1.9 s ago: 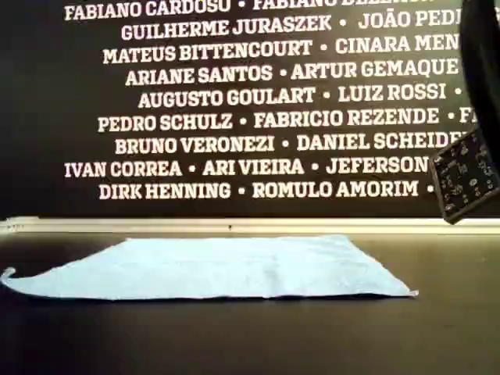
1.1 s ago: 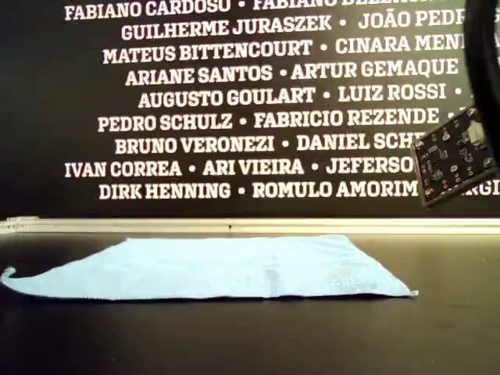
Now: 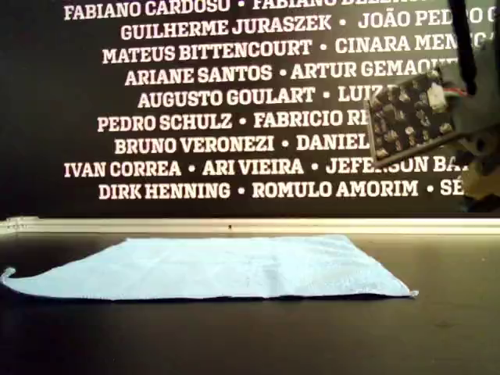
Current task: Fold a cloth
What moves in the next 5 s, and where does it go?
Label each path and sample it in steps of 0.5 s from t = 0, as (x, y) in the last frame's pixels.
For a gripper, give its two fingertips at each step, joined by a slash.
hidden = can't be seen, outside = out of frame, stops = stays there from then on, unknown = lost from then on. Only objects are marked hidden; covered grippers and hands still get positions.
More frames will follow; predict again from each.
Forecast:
light blue cloth: (225, 270) (225, 270) (225, 270) (225, 270) (226, 270) (227, 270) (227, 270) (227, 270) (221, 270) (202, 276) (196, 274)
left gripper: outside outside outside (5, 294)/(24, 261) (16, 292)/(43, 258) (28, 289)/(61, 255) (27, 288)/(59, 255) (28, 288)/(39, 280) (21, 276)/(31, 266) (4, 288)/(10, 280) outside
right gripper: outside (448, 278)/(432, 237) (425, 300)/(411, 262) (403, 312)/(390, 278) (392, 304)/(380, 271) (380, 296)/(370, 265) (378, 295)/(370, 274) (373, 291)/(370, 282) (369, 293)/(365, 283) (352, 287)/(347, 279) (346, 268)/(341, 261)

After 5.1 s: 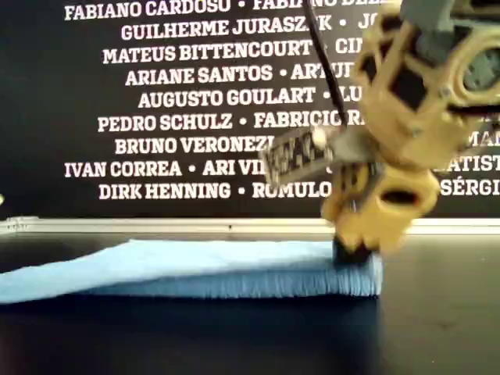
light blue cloth: (195, 273) (206, 257) (217, 241) (226, 238) (233, 236) (234, 236) (235, 238) (230, 244) (220, 252) stops
left gripper: outside outside (62, 233)/(71, 223) (87, 225)/(95, 216) (109, 220)/(116, 210) (117, 218)/(123, 208) (123, 221)/(128, 211) (129, 226)/(136, 211) (111, 169)/(120, 151) (81, 84)/(91, 69) outside
right gripper: (346, 263)/(341, 257) (339, 232)/(334, 227) (332, 201)/(327, 196) (336, 197)/(331, 193) (336, 196)/(331, 192) (337, 197)/(333, 193) (341, 204)/(336, 200) (345, 204)/(338, 198) (349, 203)/(340, 195) outside outside

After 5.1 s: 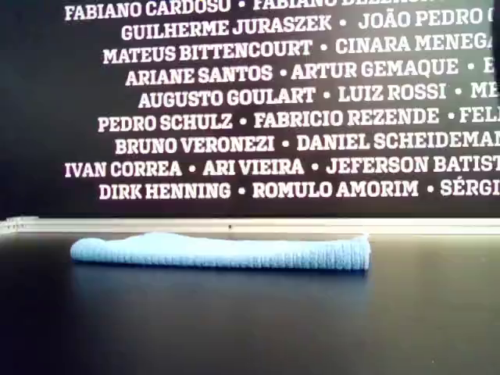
left gripper: outside outside outside outside (11, 236)/(9, 205) (26, 250)/(47, 211) (51, 260)/(82, 218) (74, 263)/(97, 221) (84, 265)/(103, 222) (87, 264)/(105, 221) (88, 264)/(102, 231)
right gripper: outside outside outside outside (405, 262)/(397, 234) (375, 263)/(367, 233) (361, 263)/(353, 233) (355, 262)/(349, 234) (353, 266)/(347, 238) (354, 270)/(347, 243) (354, 271)/(347, 250)

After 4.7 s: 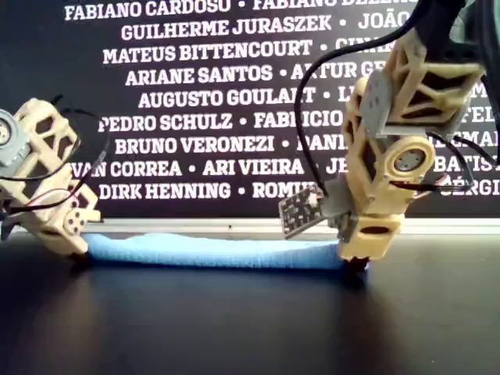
light blue cloth: (222, 252) (222, 252) (224, 247) (221, 233) (202, 238) (189, 258) (184, 270) (187, 278) (188, 281) stops
left gripper: (88, 264)/(105, 221) (88, 264)/(99, 238) (83, 259)/(90, 245) (57, 236)/(63, 223) (34, 219)/(40, 206) outside outside outside outside outside outside
right gripper: (354, 271)/(347, 245) (353, 271)/(348, 254) (350, 253)/(346, 243) (348, 207)/(344, 200) (356, 212)/(351, 205) (360, 240)/(355, 231) (371, 262)/(364, 251) (383, 270)/(369, 251) (395, 246)/(379, 225) (405, 218)/(391, 195) (403, 254)/(385, 219)

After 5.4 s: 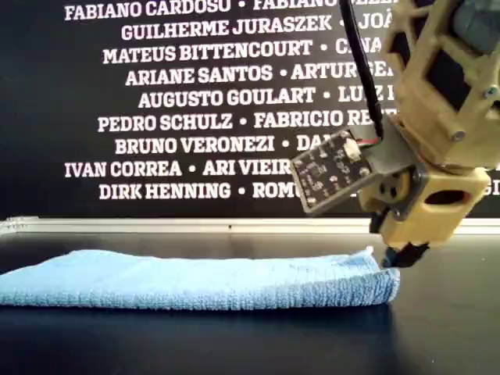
light blue cloth: (189, 281) (189, 282) (189, 282) (188, 279) (183, 269) (164, 258) (121, 258) (97, 261) (96, 273) stops
right gripper: (391, 266)/(373, 231) (390, 308)/(372, 272) (379, 305)/(365, 280) (372, 282)/(366, 270) (318, 226)/(312, 217) (203, 181)/(197, 174) (100, 175)/(93, 169) (37, 203)/(30, 197) (13, 249)/(5, 242) (14, 217)/(4, 205) (16, 191)/(2, 176)

